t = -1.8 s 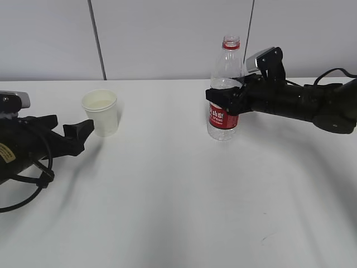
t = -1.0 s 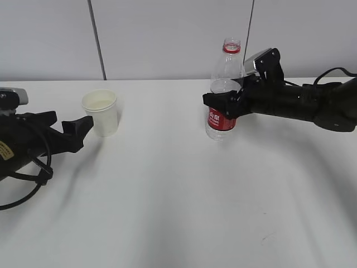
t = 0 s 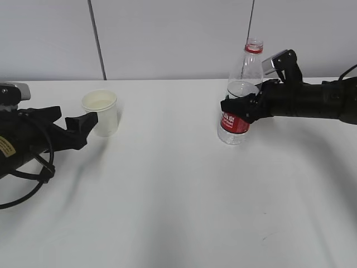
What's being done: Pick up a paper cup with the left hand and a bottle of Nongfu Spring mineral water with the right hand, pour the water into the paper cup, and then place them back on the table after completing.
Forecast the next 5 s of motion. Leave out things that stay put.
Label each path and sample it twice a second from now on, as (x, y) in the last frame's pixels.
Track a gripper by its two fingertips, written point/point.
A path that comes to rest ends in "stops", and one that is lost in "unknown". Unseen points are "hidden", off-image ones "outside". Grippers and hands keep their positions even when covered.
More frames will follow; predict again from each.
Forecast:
robot's left gripper: (67, 113)/(92, 116) (67, 113)/(92, 116) (67, 113)/(92, 116) (67, 113)/(92, 116) (68, 113)/(92, 116) (68, 113)/(92, 116) (67, 112)/(92, 115) (67, 112)/(91, 114) (67, 112)/(91, 114) (67, 113)/(92, 115) (61, 108)/(86, 108)
robot's right gripper: (223, 106)/(236, 96) (221, 101)/(235, 90) (218, 103)/(231, 92) (218, 107)/(231, 95) (223, 116)/(236, 103) (229, 115)/(241, 100) (239, 123)/(251, 107) (252, 119)/(265, 107) (272, 108)/(287, 100) (294, 87)/(314, 80) (295, 84)/(315, 77)

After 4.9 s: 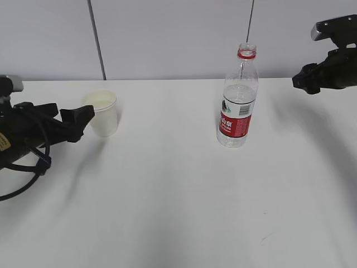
robot's left gripper: (65, 110)/(89, 111) (28, 109)/(57, 108) outside/(8, 136) outside outside outside stops
robot's right gripper: (295, 84)/(315, 77) (302, 69)/(324, 62) (303, 65)/(326, 60) (303, 65)/(326, 60) (304, 62)/(327, 58) (304, 61)/(327, 58) (304, 60)/(327, 58) (302, 61)/(324, 59) (300, 61)/(322, 60) (301, 61)/(323, 59) (309, 58)/(332, 57)

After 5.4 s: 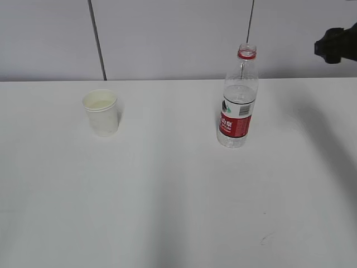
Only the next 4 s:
robot's right gripper: (316, 50)/(342, 47) outside outside outside outside stops

